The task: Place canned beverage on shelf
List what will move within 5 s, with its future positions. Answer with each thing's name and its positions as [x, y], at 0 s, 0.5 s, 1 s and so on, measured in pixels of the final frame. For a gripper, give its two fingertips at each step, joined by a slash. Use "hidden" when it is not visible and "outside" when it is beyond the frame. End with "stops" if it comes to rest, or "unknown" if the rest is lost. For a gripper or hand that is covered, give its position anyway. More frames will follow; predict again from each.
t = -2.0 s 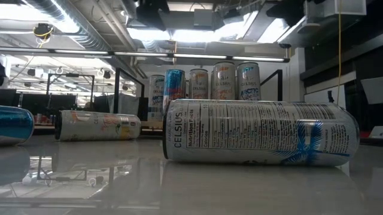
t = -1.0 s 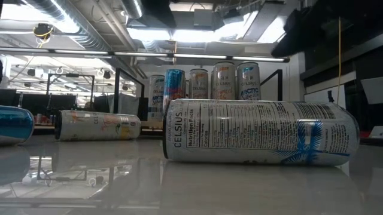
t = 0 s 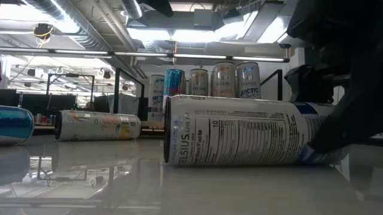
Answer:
white and blue Celsius Arctic Vibe can: [258, 131] [254, 131] [233, 103] [193, 41] [174, 10] [171, 8] [168, 7] [166, 4] [165, 2] stops
robot's left gripper: [172, 16]/outside [172, 16]/outside [152, 24]/outside [144, 14]/outside outside outside [128, 3]/outside outside outside outside outside
robot's right gripper: [309, 144]/[277, 134] [304, 156]/[279, 145] [277, 113]/[261, 115] [223, 38]/[221, 63] outside/[200, 28] outside/[196, 16] outside/[195, 21] outside/[191, 12] outside/[189, 6] outside/[189, 3] outside/[189, 7]

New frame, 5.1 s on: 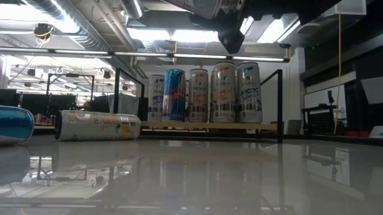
white and blue Celsius Arctic Vibe can: [165, 0] [158, 8] [126, 32] [120, 41] [101, 78] [100, 83] [98, 88] [97, 91] stops
robot's left gripper: outside outside [99, 24]/outside [92, 22]/[115, 5] [77, 54]/[103, 43] [70, 68]/[99, 57] [71, 73]/[102, 63] [69, 77]/[108, 67] [87, 68]/[123, 52] [126, 59]/[151, 40] [136, 31]/[127, 7]
robot's right gripper: outside/[189, 11] outside/[198, 34] [223, 16]/[215, 48] [224, 42]/[215, 60] [222, 47]/[214, 62] [222, 47]/[214, 62] [222, 47]/[214, 62] [222, 47]/[214, 62] [222, 47]/[214, 62] [223, 47]/[214, 62] [225, 50]/[216, 64]

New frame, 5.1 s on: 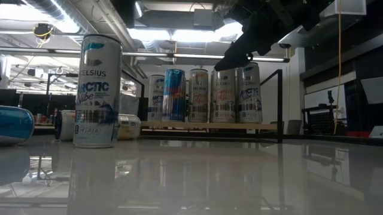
white and blue Celsius Arctic Vibe can: [98, 91] [98, 91] [98, 91] [98, 91] [101, 89] [110, 84] [119, 79] [129, 79] [140, 80] [149, 82] [152, 89]
robot's left gripper: [131, 28]/[118, 5] [111, 37]/[89, 25] [111, 51]/[87, 43] [107, 68]/[85, 66] [115, 67]/[94, 63] [109, 67]/[92, 64] [116, 65]/[107, 60] [145, 48]/[142, 41] [148, 60]/[147, 56] [150, 68]/[153, 67] [150, 76]/[153, 75]

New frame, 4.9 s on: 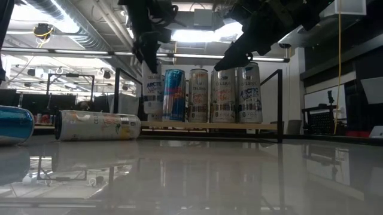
white and blue Celsius Arctic Vibe can: [152, 87] [150, 94] stops
robot's left gripper: [151, 73]/[154, 72] [150, 82]/[153, 81] [153, 82]/[155, 82] [153, 82]/[156, 82] [153, 82]/[156, 82] [156, 76]/[159, 76] [154, 53]/[159, 50] [135, 40]/[140, 31] [98, 62]/[107, 51] [68, 103]/[79, 98] [70, 118]/[83, 114]

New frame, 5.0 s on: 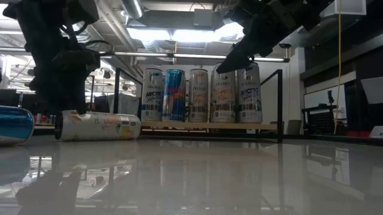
white and orange Celsius can: [98, 125] [99, 126] [99, 126] [106, 106] [109, 96] [108, 93] [108, 90] [109, 86] [110, 83] [112, 82] [115, 86]
robot's left gripper: [70, 118]/[83, 114] [73, 129]/[85, 123] [69, 132]/[82, 126] [71, 114]/[82, 100] [74, 94]/[90, 76] [72, 90]/[89, 70] [71, 90]/[89, 70] [64, 89]/[81, 67] [74, 83]/[89, 58] [74, 84]/[90, 57] [76, 87]/[95, 58]
robot's right gripper: [227, 53]/[218, 67] [227, 53]/[218, 67] [227, 53]/[218, 67] [216, 37]/[208, 53] [205, 5]/[196, 27] [172, 10]/[169, 31] [133, 46]/[137, 58] [116, 78]/[120, 78] [116, 88]/[119, 87] [117, 89]/[120, 88] [119, 92]/[123, 94]

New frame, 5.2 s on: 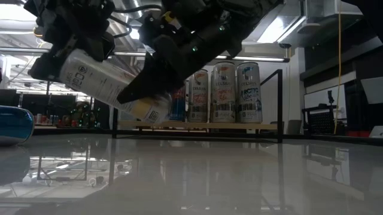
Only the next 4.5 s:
white and orange Celsius can: [116, 87] [120, 91] [122, 90] [120, 82] [121, 80] [121, 82] [124, 74] [151, 48] [183, 25] [194, 51]
robot's left gripper: [80, 89]/[99, 61] [90, 92]/[109, 67] [97, 92]/[115, 68] [107, 88]/[124, 65] [108, 87]/[124, 67] [109, 88]/[124, 68] [109, 87]/[120, 66] [148, 38]/[155, 16] [181, 27]/[182, 14] [193, 55]/[189, 50]
robot's right gripper: [119, 91]/[125, 96] [116, 91]/[129, 101] [113, 87]/[130, 98] [109, 77]/[126, 90] [108, 77]/[127, 91] [106, 75]/[128, 94] [143, 43]/[156, 65] outside/[215, 18] outside/[258, 2] [253, 14]/[252, 38]

